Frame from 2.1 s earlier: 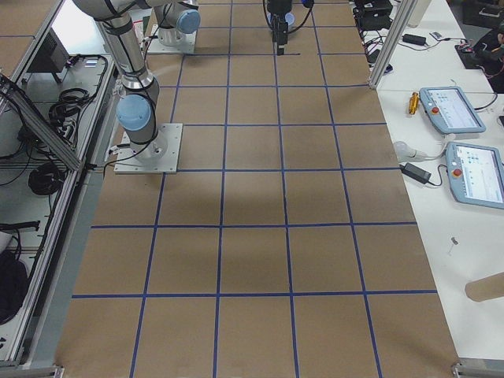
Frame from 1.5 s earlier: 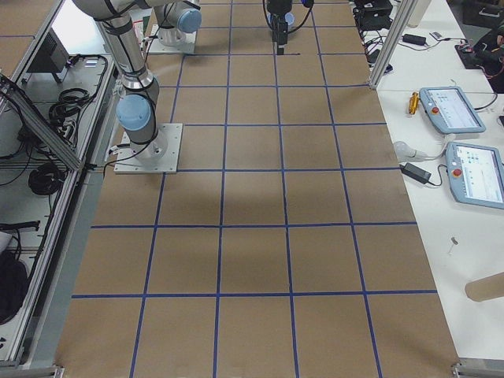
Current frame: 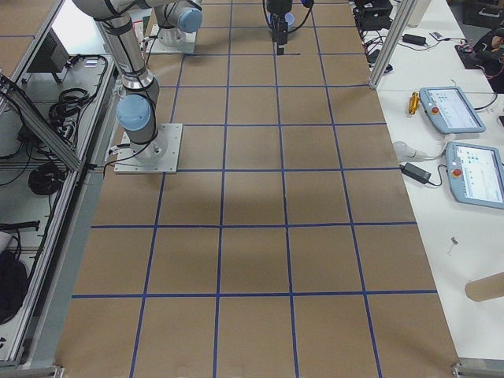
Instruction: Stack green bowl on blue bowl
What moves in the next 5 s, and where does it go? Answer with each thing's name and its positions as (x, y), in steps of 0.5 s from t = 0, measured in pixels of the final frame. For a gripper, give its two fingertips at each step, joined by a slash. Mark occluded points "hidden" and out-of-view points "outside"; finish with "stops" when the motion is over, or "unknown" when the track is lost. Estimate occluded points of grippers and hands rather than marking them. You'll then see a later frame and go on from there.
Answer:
robot's left gripper: outside outside outside outside outside outside outside outside outside outside (272, 6)/(271, 6)

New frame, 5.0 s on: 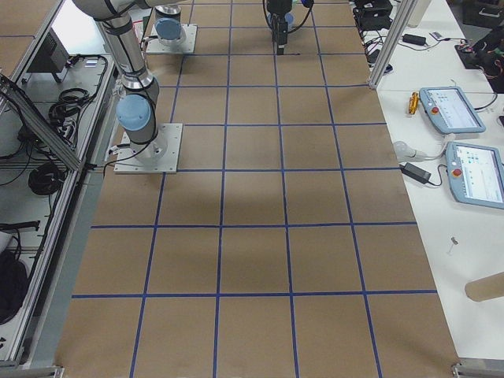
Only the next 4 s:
robot's left gripper: (272, 7)/(271, 7) (270, 14)/(269, 14) (271, 13)/(269, 14) (276, 3)/(267, 11) outside/(272, 4) outside outside stops

